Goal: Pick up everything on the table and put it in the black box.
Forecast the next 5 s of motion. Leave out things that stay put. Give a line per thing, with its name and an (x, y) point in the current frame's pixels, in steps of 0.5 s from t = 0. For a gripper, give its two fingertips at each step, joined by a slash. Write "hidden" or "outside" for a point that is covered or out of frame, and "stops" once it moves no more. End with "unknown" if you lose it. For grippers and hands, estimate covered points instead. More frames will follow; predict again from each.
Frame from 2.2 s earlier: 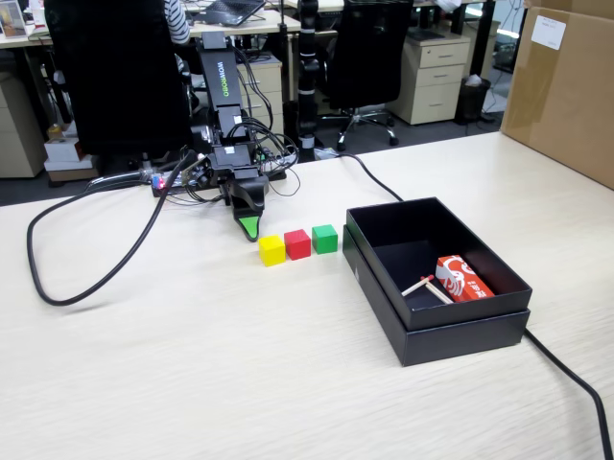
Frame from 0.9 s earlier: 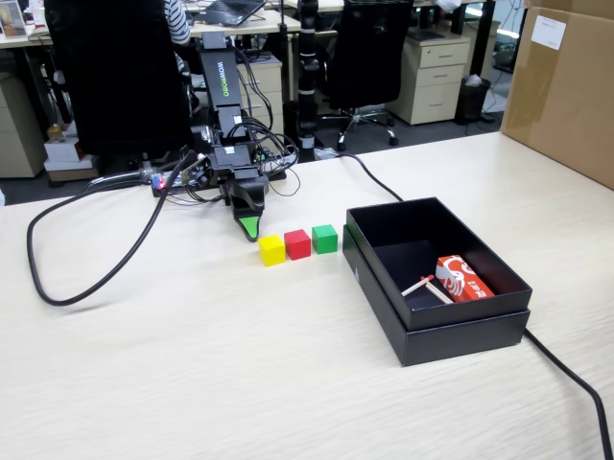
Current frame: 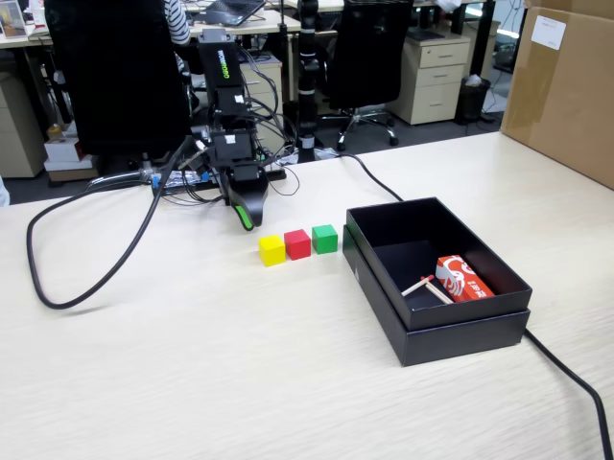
yellow cube: (272, 250) (272, 250) (272, 250) (272, 249) (272, 247) (268, 223) (394, 181) (404, 239) (408, 261) stops
black robot gripper: (249, 229)/(258, 225) (254, 214)/(263, 223) (262, 232)/(268, 251) (266, 243)/(269, 264) (267, 248)/(266, 265) (264, 224)/(261, 239) (377, 194)/(403, 190) (389, 244)/(415, 247) (368, 251)/(392, 258) (324, 230)/(348, 240) (280, 209)/(303, 222)

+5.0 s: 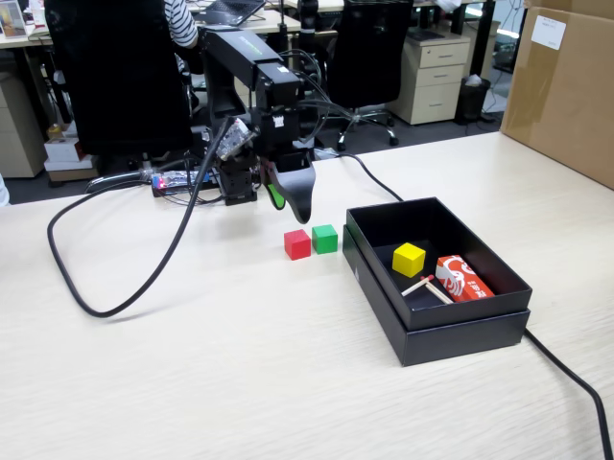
red cube: (297, 244) (297, 244) (297, 244) (343, 188) (387, 184) (400, 234) (397, 255) (397, 267) (397, 279) stops
black robot gripper: (280, 209)/(303, 222) (283, 227)/(301, 244) (286, 244)/(298, 266) (329, 199)/(347, 201) (372, 197)/(395, 194) (386, 242)/(408, 247) (366, 243)/(386, 250) (337, 226)/(355, 233) (308, 209)/(325, 216) (306, 217)/(325, 229) (312, 232)/(332, 249)

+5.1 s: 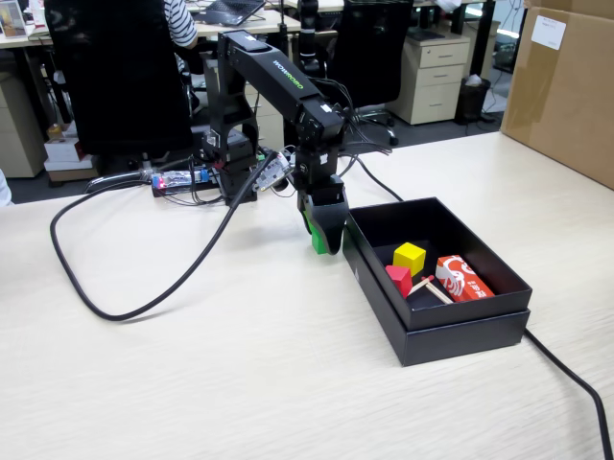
green cube: (324, 240) (324, 238) (375, 199) (402, 202) (396, 251) (395, 267) stops
black robot gripper: (313, 235)/(334, 253) (314, 239)/(324, 255) (361, 209)/(382, 211) (388, 213)/(413, 213) (381, 242)/(410, 246) (366, 197)/(404, 177) (289, 163)/(302, 135) (258, 188)/(261, 167) (253, 225)/(256, 211) (253, 241)/(264, 210) (253, 241)/(263, 208)

